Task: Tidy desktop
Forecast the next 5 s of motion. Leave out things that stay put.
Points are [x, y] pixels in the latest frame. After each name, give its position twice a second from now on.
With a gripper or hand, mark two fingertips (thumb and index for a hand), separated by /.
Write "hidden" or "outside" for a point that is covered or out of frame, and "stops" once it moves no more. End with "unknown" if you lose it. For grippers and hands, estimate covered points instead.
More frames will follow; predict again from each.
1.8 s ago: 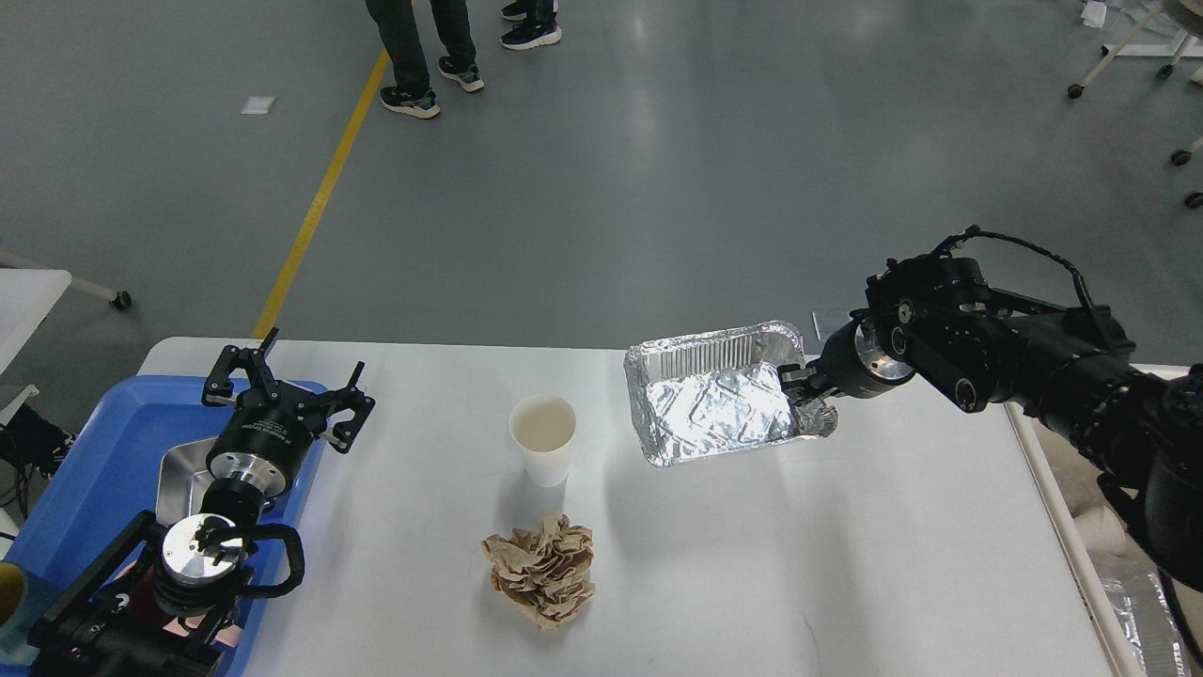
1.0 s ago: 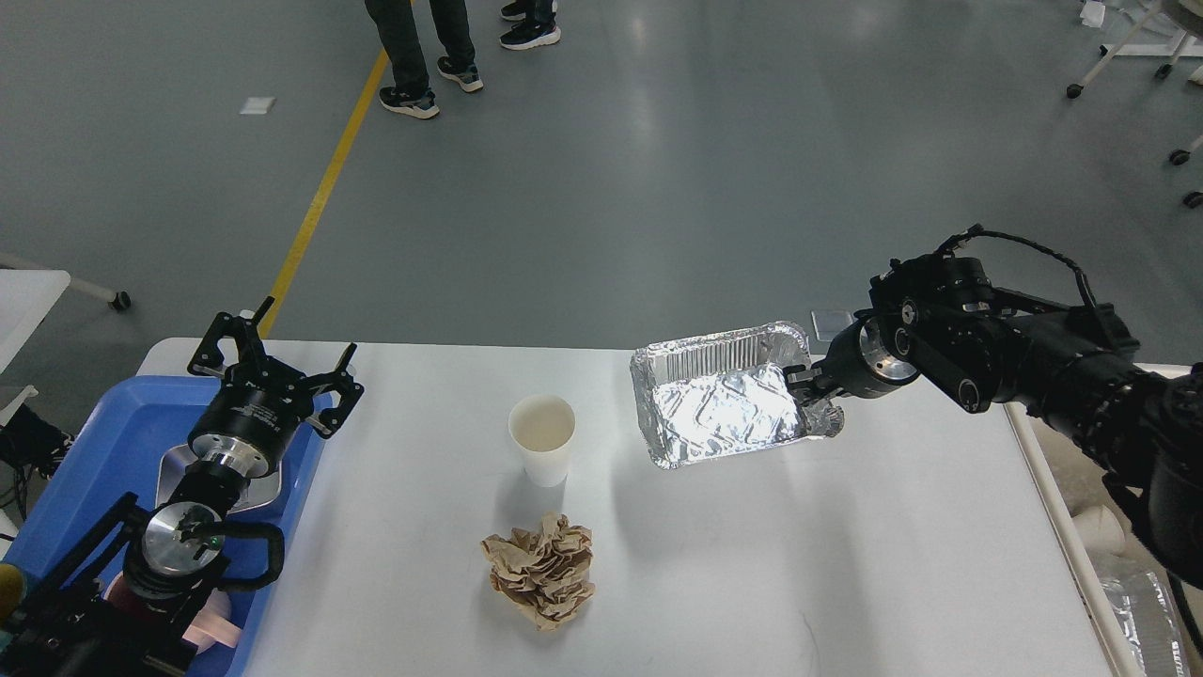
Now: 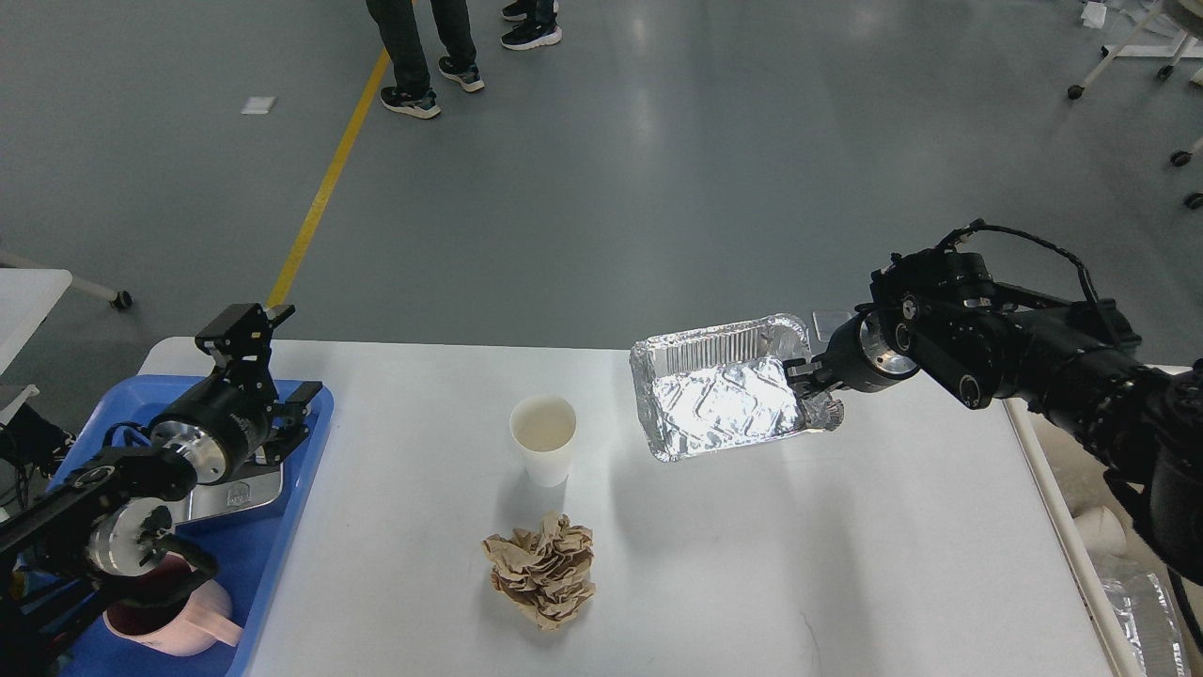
white paper cup: [543, 440] [543, 440] [543, 440] [543, 440] [543, 440] [543, 440] [543, 440] [547, 443] [534, 430] [502, 380] [529, 333]
robot's left gripper: [301, 305]/[330, 373] [176, 372]/[153, 445] [118, 442]/[60, 504] [214, 396]/[158, 444] [377, 394]/[324, 426] [462, 405]/[413, 425] [522, 414]/[476, 433] [528, 434]/[517, 438] [518, 440]/[518, 440] [449, 360]/[449, 360] [407, 263]/[407, 263]

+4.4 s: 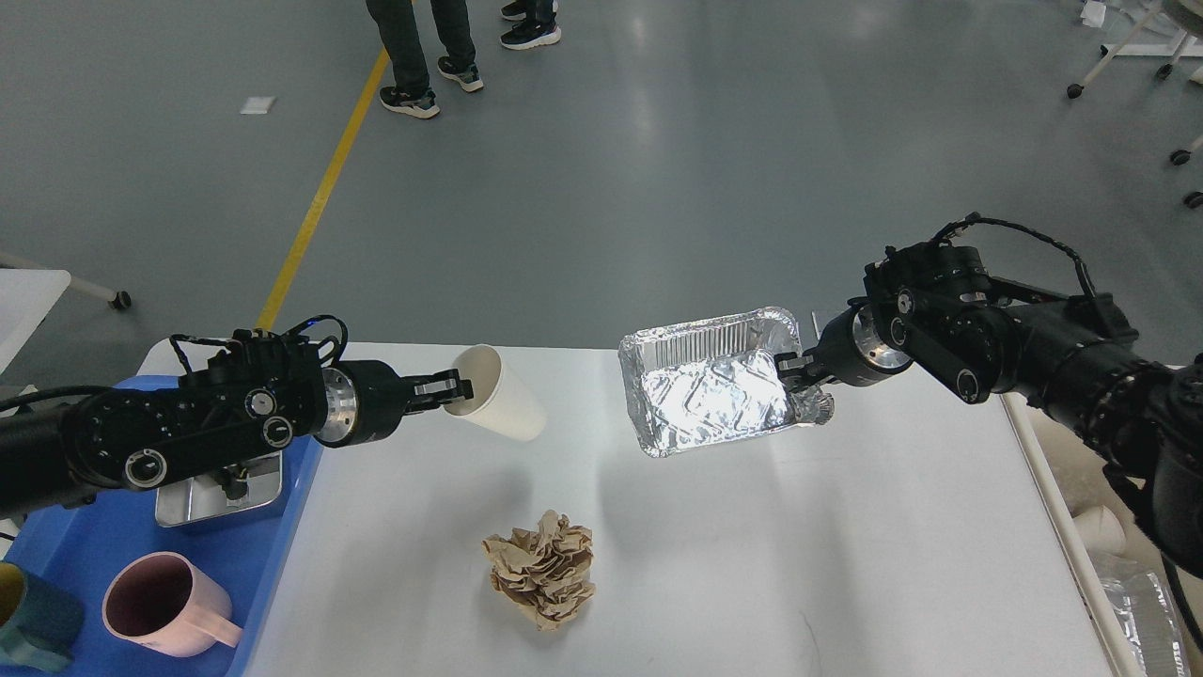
aluminum foil tray: [716, 382] [713, 380] [709, 379] [705, 376] [698, 375] stops
white paper cup: [494, 393] [522, 347] [549, 300] [630, 286] [662, 310] [682, 330] [693, 341] [699, 345] stops
robot's left gripper: [464, 385]/[464, 385] [412, 303]/[412, 303] [429, 220]/[429, 220] [604, 265]/[604, 265] [672, 296]/[672, 296] [676, 311]/[646, 305] [718, 292]/[664, 285] [702, 245]/[639, 250] [476, 219]/[418, 238] [317, 294]/[255, 312] [218, 386]/[152, 407]
robot's right gripper: [784, 384]/[784, 384] [783, 383]/[783, 383] [783, 381]/[783, 381] [775, 379]/[775, 379] [765, 378]/[765, 378] stops

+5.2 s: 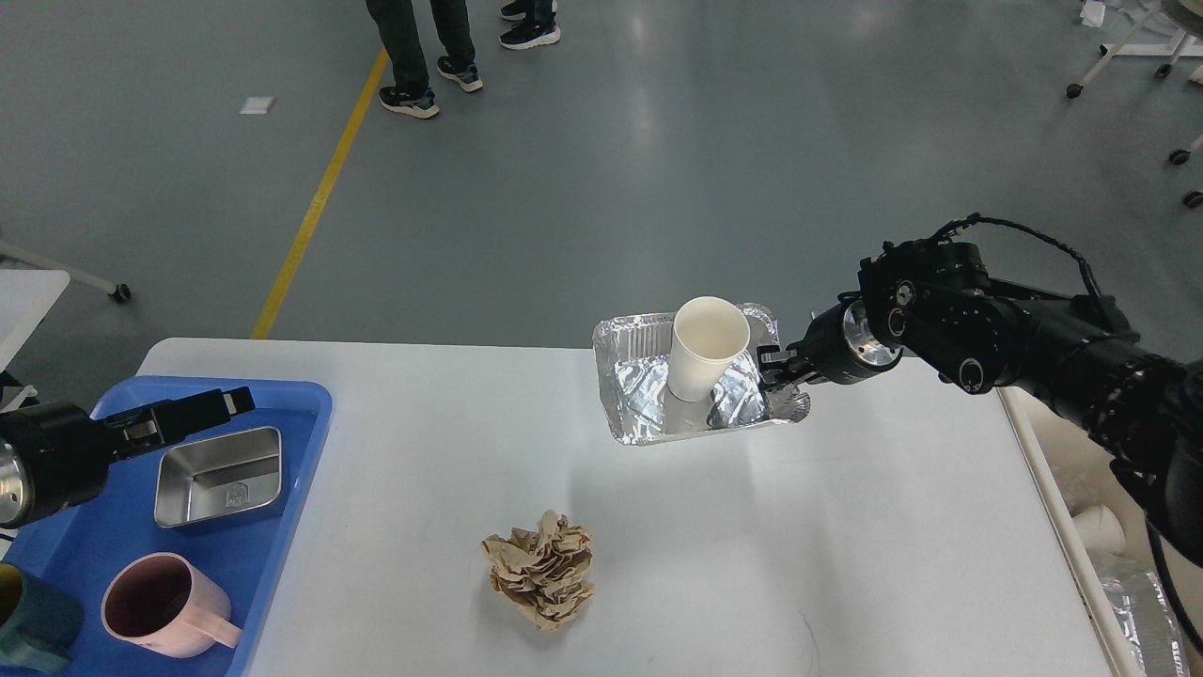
crumpled brown paper: [539, 570] [539, 570] [539, 570] [539, 571] [493, 535] [444, 496] [375, 450] [328, 422] [322, 392] [463, 362] [598, 335]
robot's left gripper: [249, 393]/[186, 413] [338, 437]/[279, 452] [502, 496]/[446, 503] [540, 552]/[488, 551] [515, 576]/[514, 576] [470, 518]/[468, 518] [337, 448]/[334, 448] [233, 422]/[230, 422] [282, 403]/[279, 403] [429, 338]/[426, 339] [572, 334]/[568, 334]

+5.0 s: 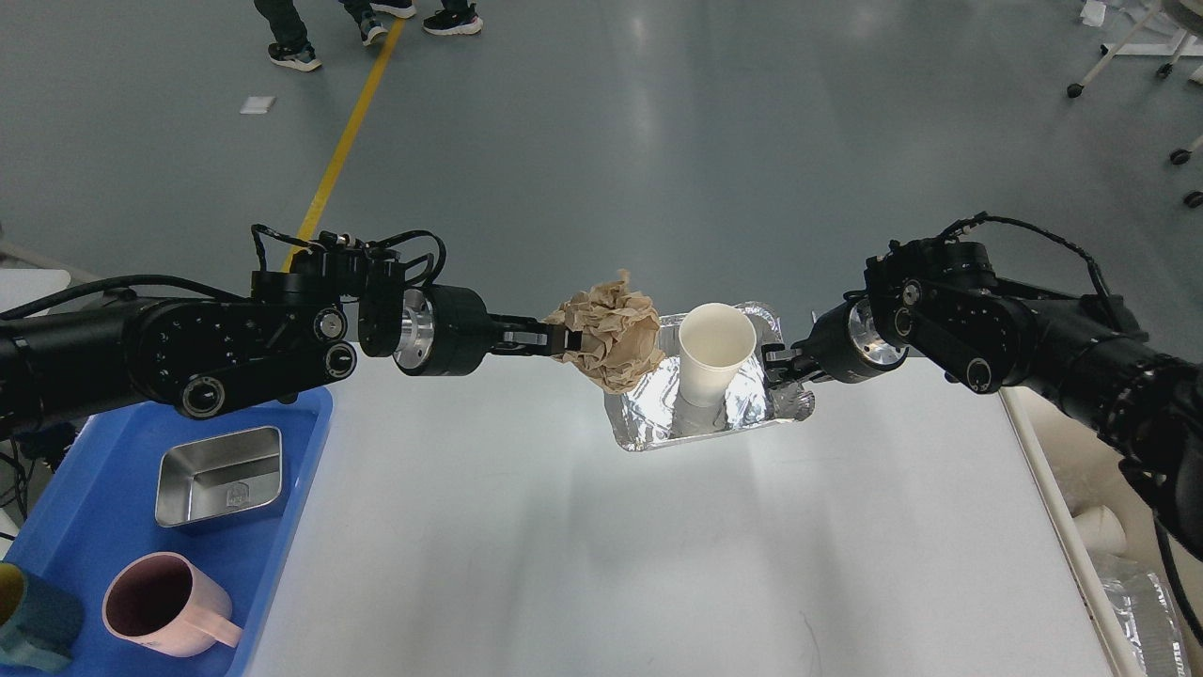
aluminum foil tray: [695, 376] [693, 378] [695, 380] [714, 370] [793, 336] [940, 342] [1126, 389] [1134, 593] [1130, 613] stops
white paper cup: [712, 354] [729, 346] [741, 335] [758, 328] [843, 307] [1018, 326] hidden [1135, 577] [1158, 628] [1158, 628] hidden
crumpled brown paper: [607, 333] [640, 348] [653, 369] [679, 368] [759, 330] [922, 323] [1121, 369] [1107, 535] [1129, 614] stops
human hand on the right: outside outside outside outside outside outside outside outside outside [86, 98]/[102, 94] [209, 87]/[222, 85]
robot's left gripper: [576, 334]/[572, 334] [626, 341]/[576, 334] [617, 336]/[558, 329] [593, 237]/[540, 264] [413, 163]/[409, 230] [301, 193]/[346, 260] [226, 201]/[296, 258] [238, 212]/[309, 266] [221, 212]/[298, 261] [230, 217]/[304, 268] [233, 247]/[307, 295]
robot's right gripper: [764, 380]/[764, 380] [764, 380]/[764, 380] [765, 381]/[765, 381] [767, 377]/[767, 377] [851, 360]/[851, 360] [1029, 391]/[1029, 391] outside outside outside [1089, 261]/[1088, 331] [1051, 206]/[973, 248]

